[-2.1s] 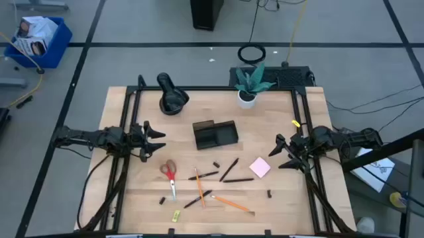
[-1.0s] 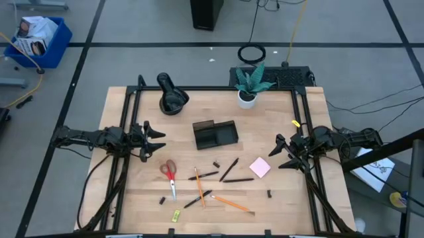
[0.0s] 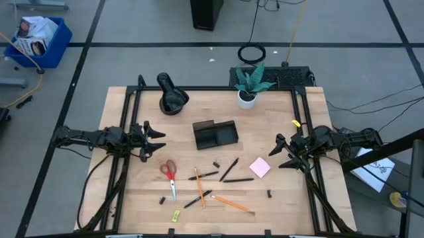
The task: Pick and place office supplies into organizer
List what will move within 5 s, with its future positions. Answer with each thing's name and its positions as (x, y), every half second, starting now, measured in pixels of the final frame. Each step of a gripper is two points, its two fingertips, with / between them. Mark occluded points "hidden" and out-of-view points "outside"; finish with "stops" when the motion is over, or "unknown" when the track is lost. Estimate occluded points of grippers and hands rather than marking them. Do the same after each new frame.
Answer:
robot's left gripper: (167, 136)/(166, 144) (167, 136)/(166, 144) (164, 127)/(164, 136) stops
robot's right gripper: (278, 166)/(269, 156) (266, 156)/(262, 147) (259, 162)/(256, 152) (250, 178)/(247, 166) (249, 184)/(253, 176) (254, 188)/(262, 183) (266, 200)/(278, 197) (265, 196)/(277, 193) (261, 201)/(273, 197) (264, 197)/(277, 193) (264, 195)/(275, 192)

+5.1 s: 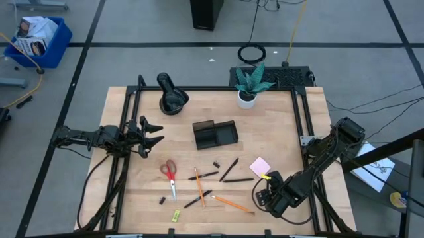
robot's right gripper: (265, 196)/(276, 192) (266, 194)/(273, 192) (266, 193)/(271, 192) (268, 193)/(270, 192) (270, 193)/(270, 193) (263, 188)/(263, 188) (237, 177)/(237, 177) (227, 155)/(227, 155) (219, 140)/(219, 140) (211, 142)/(211, 142) (209, 140)/(209, 140)

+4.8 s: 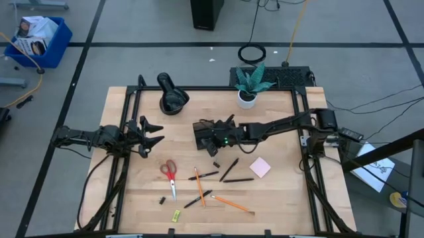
robot's right gripper: (208, 140)/(208, 140) (208, 138)/(209, 137) (206, 143)/(209, 139) (229, 152)/(232, 148) (251, 164)/(261, 155) (251, 172)/(263, 163) (255, 172)/(267, 163) (257, 172)/(268, 162) (258, 173)/(269, 163) (262, 170)/(273, 160) (261, 170)/(272, 159)

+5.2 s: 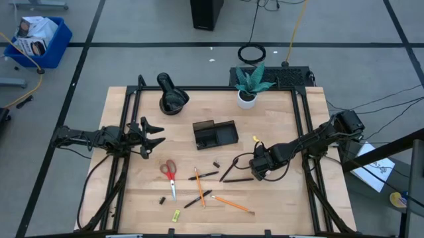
pink sticky note pad: (261, 168) (261, 168) hidden hidden hidden hidden hidden hidden (237, 142) (234, 139) (229, 134)
robot's right gripper: (262, 170)/(273, 159) (263, 170)/(274, 159) (262, 170)/(273, 159) (261, 169)/(272, 158) (264, 168)/(275, 157) (263, 170)/(274, 159) (262, 169)/(271, 161) (250, 162)/(258, 153) (235, 155)/(241, 145) (227, 140)/(228, 128) (225, 135)/(226, 125)

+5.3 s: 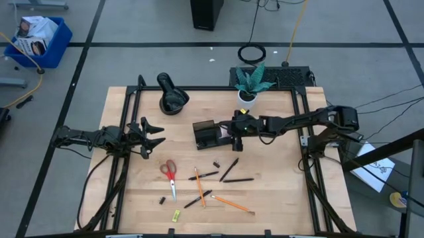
robot's right gripper: (224, 137)/(224, 126) (224, 138)/(225, 125) (222, 137)/(225, 123) (220, 140)/(223, 124) (222, 151)/(225, 136) (231, 179)/(232, 162) (238, 184)/(240, 169) (246, 182)/(248, 166) (240, 189)/(243, 172) (241, 186)/(243, 170) (245, 184)/(246, 168)

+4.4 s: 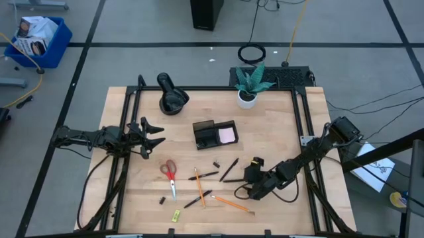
robot's right gripper: (242, 186)/(244, 169) (245, 185)/(246, 168) (242, 185)/(243, 168) (241, 185)/(243, 169) (241, 185)/(242, 170) (242, 183)/(242, 173) (242, 181)/(242, 174) (242, 181)/(242, 177) (242, 179)/(242, 178) (241, 182)/(241, 180) (240, 184)/(240, 182)

